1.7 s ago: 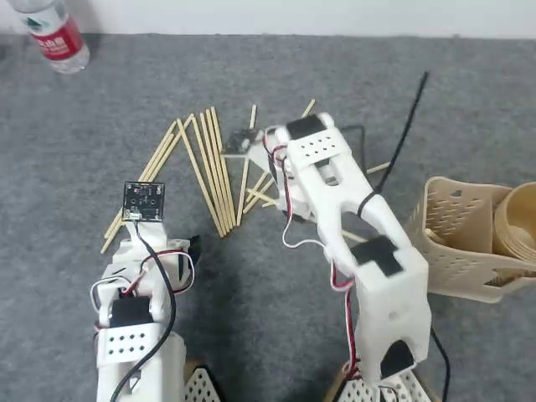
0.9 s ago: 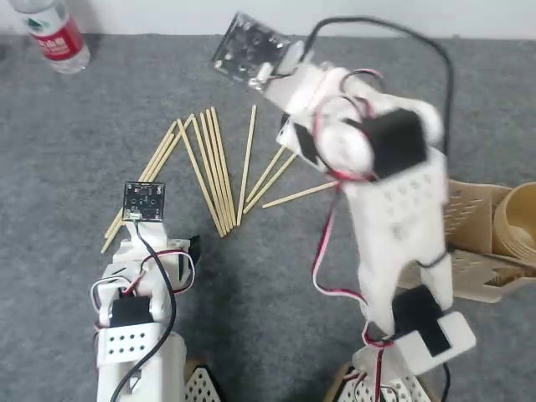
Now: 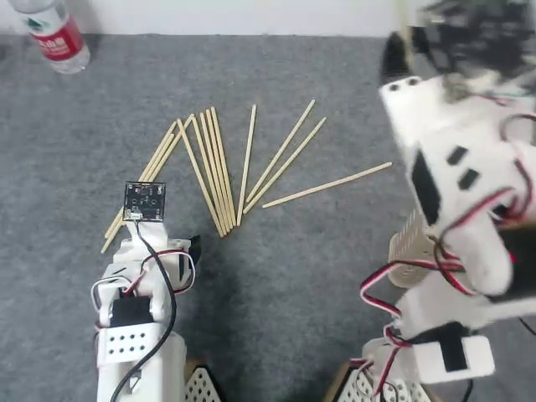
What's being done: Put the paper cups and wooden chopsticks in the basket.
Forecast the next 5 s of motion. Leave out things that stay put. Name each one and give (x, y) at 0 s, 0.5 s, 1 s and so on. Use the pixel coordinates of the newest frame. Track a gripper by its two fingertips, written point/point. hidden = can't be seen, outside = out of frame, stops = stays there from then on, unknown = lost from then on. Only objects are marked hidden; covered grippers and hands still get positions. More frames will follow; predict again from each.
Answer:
wooden chopstick: (413, 84) (447, 97) (465, 101) (475, 137) (484, 157) (492, 150) (474, 171) (459, 197) (445, 212) (441, 214) (441, 214)
right gripper: (399, 33)/(414, 29) (439, 69)/(455, 69) (458, 82)/(476, 84) (466, 121)/(485, 124) (477, 141)/(495, 146) (488, 131)/(504, 136) (470, 155)/(485, 159) (456, 181)/(469, 184) (455, 187)/(506, 194) (442, 168)/(495, 169) (356, 164)/(394, 142)

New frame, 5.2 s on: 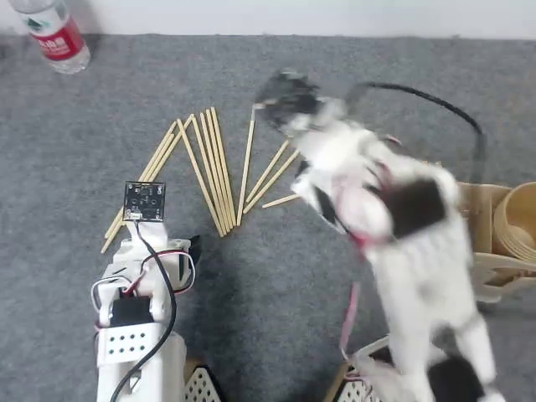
wooden chopstick: (327, 185) (327, 185) (327, 185) (327, 190) (324, 203) (319, 191) (301, 141) (328, 113) (414, 127) (447, 152) (478, 172)
right gripper: (303, 168)/(333, 134) (303, 191)/(313, 156) (311, 199)/(319, 166) (316, 205)/(322, 179) (317, 209)/(320, 197) (314, 194)/(316, 187) (299, 144)/(302, 136) (321, 108)/(329, 101) (394, 96)/(409, 93) (434, 135)/(450, 135) (471, 165)/(487, 169)

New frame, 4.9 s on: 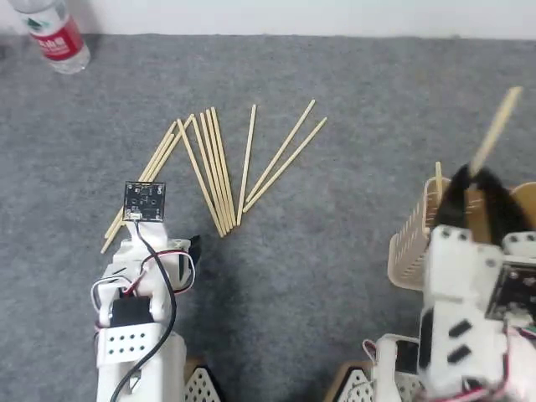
wooden chopstick: (441, 214) (441, 214) (441, 214) (436, 234) (433, 245) hidden hidden hidden (433, 245) stops
wooden chopstick: (473, 172) (496, 173) (492, 176) (471, 198) (458, 211) stops
right gripper: (466, 166)/(482, 169) (491, 164)/(505, 168) (489, 164)/(502, 168) (489, 165)/(523, 176) (448, 160)/(492, 168) (345, 147)/(382, 136) (282, 143)/(314, 122) (281, 152)/(307, 134) (279, 161)/(300, 147) (285, 162)/(302, 149) (285, 147)/(303, 136)

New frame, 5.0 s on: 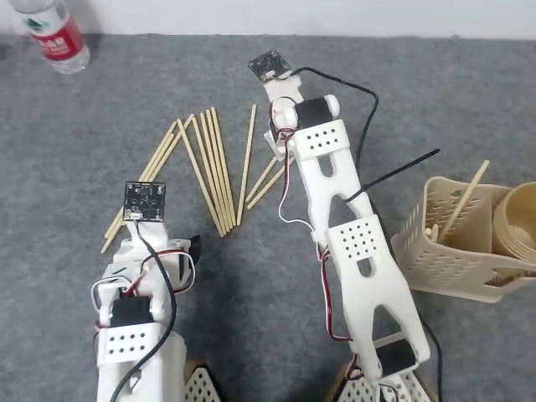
wooden chopstick: (290, 162) (298, 165) (300, 166) (299, 165) (298, 165) (300, 169) (306, 174) (308, 168) (271, 163) (345, 94) (429, 113)
right gripper: (285, 147)/(303, 136) (294, 158)/(312, 145) (301, 162)/(319, 148) (301, 174)/(311, 154) (296, 177)/(300, 154) (295, 180)/(296, 159) (299, 180)/(299, 168) (300, 170)/(301, 163) (270, 167)/(271, 159) (330, 90)/(336, 82) (418, 107)/(430, 107)

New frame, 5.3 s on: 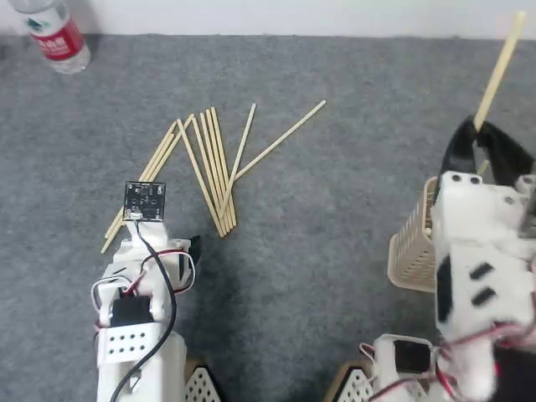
wooden chopstick: hidden hidden hidden hidden (435, 241) (435, 241) (436, 237) (429, 224) (395, 185) (360, 145) (336, 122)
wooden chopstick: (458, 211) hidden (458, 211) (458, 211) (462, 211) (464, 210) (466, 212) (461, 208) (427, 174) (393, 139) (370, 119)
wooden chopstick: (479, 124) (455, 141) (469, 150) (473, 161) hidden (478, 216) (475, 217) (464, 212) (430, 177) (396, 142) (372, 122)
beige plastic basket: (472, 240) (472, 240) (472, 240) (472, 240) (472, 240) (472, 240) (473, 241) (467, 235) (435, 201) (402, 167) (380, 147)
stack of brown paper cups: hidden (530, 224) (530, 224) (530, 224) hidden (530, 224) (529, 218) (521, 204) (485, 171) (449, 138) (423, 118)
wooden chopstick: (447, 247) hidden hidden hidden (447, 247) (447, 247) (450, 252) (445, 250) (405, 209) (364, 168) (337, 143)
right gripper: (471, 117)/(486, 122) (450, 130)/(462, 132) (462, 144)/(476, 147) (469, 153)/(508, 162) (480, 150)/(531, 165) outside outside (529, 204)/(531, 213) (496, 174)/(504, 183) (462, 145)/(477, 152) (440, 123)/(465, 129)

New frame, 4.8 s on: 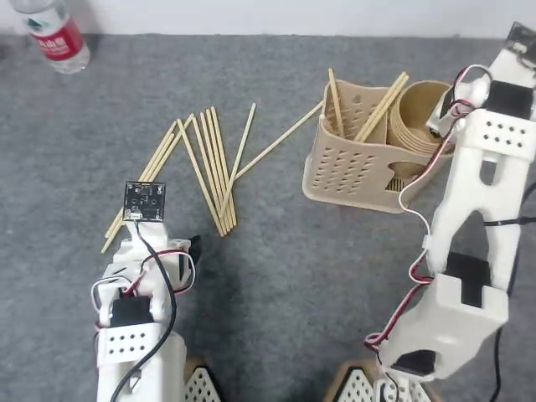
wooden chopstick: (373, 118) (365, 120) stops
wooden chopstick: (375, 121) (367, 123) stops
wooden chopstick: (277, 143) (277, 143) (277, 143) (277, 143) (277, 143) (277, 143) (277, 143) hidden (236, 124) (236, 124) hidden
wooden chopstick: (237, 162) (237, 162) (237, 162) (237, 162) (237, 162) (237, 162) (233, 161) (231, 163) (240, 173) (240, 172) (240, 144)
stack of brown paper cups: (427, 118) (416, 118) (411, 117) stops
wooden chopstick: (340, 143) (332, 143) stops
left gripper: (151, 243)/(198, 237) (151, 243)/(198, 237) (151, 243)/(198, 237) (163, 239)/(210, 240) (180, 201)/(227, 207) (205, 171)/(246, 180) (215, 164)/(241, 168) (226, 166)/(235, 168) (235, 172)/(244, 174) (235, 170)/(243, 173) (235, 144)/(243, 147)
right gripper: (442, 127)/(461, 134) (437, 117)/(473, 121) (435, 157)/(470, 159) (404, 208)/(426, 208) (403, 228)/(419, 228) (439, 228)/(452, 233) (444, 224)/(457, 231) stops

